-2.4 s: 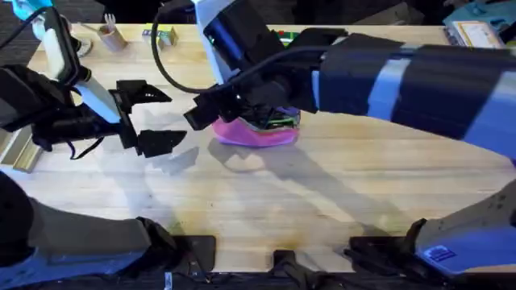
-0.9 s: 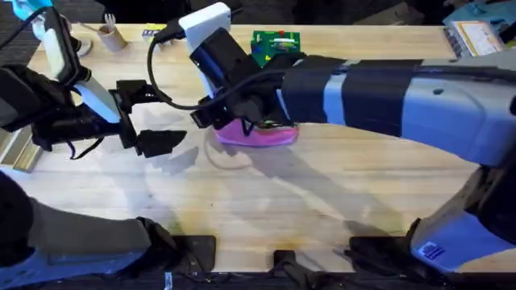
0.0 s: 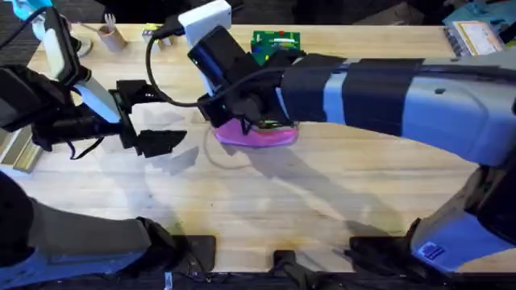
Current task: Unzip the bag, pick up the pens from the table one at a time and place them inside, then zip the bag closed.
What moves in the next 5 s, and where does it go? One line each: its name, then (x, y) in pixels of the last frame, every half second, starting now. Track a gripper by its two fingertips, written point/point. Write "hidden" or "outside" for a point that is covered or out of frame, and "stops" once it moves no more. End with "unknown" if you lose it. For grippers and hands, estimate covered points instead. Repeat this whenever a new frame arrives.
robot's left gripper: (170, 98)/(185, 128) (171, 99)/(186, 128) (175, 104)/(189, 131) (177, 101)/(191, 127) (208, 102)/(216, 134) (209, 107)/(217, 136) (216, 101)/(223, 128) (223, 111)/(223, 111) stops
robot's right gripper: (213, 105)/(213, 105) (213, 102)/(213, 102) (216, 96)/(216, 96) (213, 89)/(213, 89) (213, 89)/(213, 89) (213, 89)/(213, 89) (213, 89)/(213, 89) (212, 90)/(212, 90) (220, 90)/(220, 90) (255, 85)/(255, 85) (279, 89)/(279, 89)

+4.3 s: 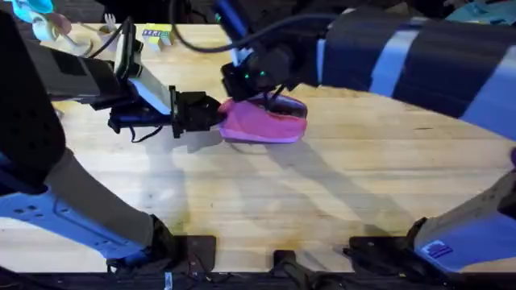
robot's right gripper: (239, 85)/(239, 85) (265, 89)/(265, 89) (296, 83)/(296, 83) (304, 61)/(305, 60) (289, 60)/(332, 44) (262, 77)/(304, 54) (245, 92)/(285, 65) (242, 93)/(283, 67) (236, 96)/(279, 76) (235, 92)/(277, 79) (227, 90)/(267, 81)

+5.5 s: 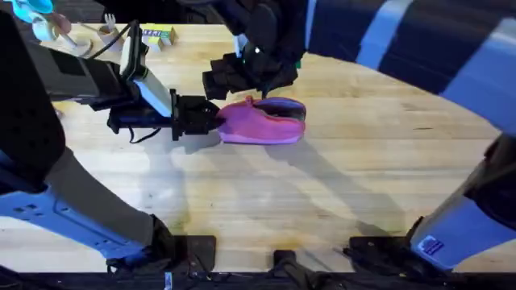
robot's right gripper: (225, 93)/(264, 87) (226, 97)/(264, 92) (235, 100)/(254, 98) (242, 99)/(248, 99) (250, 97)/(250, 97) (266, 97)/(266, 97) (298, 94)/(298, 94) (317, 91)/(317, 91) (323, 102)/(323, 102) (324, 101)/(336, 103) (319, 74)/(361, 78)

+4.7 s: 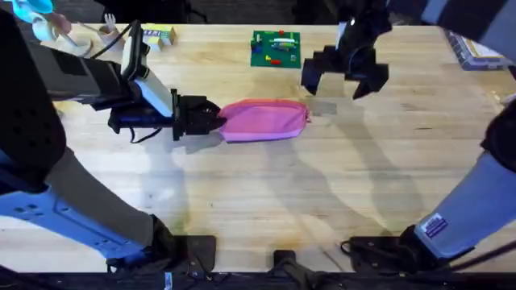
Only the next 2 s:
robot's left gripper: (225, 115)/(225, 115) (225, 115)/(225, 115) (222, 100)/(228, 128) (220, 103)/(225, 129) (198, 65)/(205, 102)
robot's right gripper: (316, 91)/(353, 95) (324, 76)/(368, 77) (328, 76)/(375, 72) (328, 88)/(371, 75) (341, 79)/(388, 62)

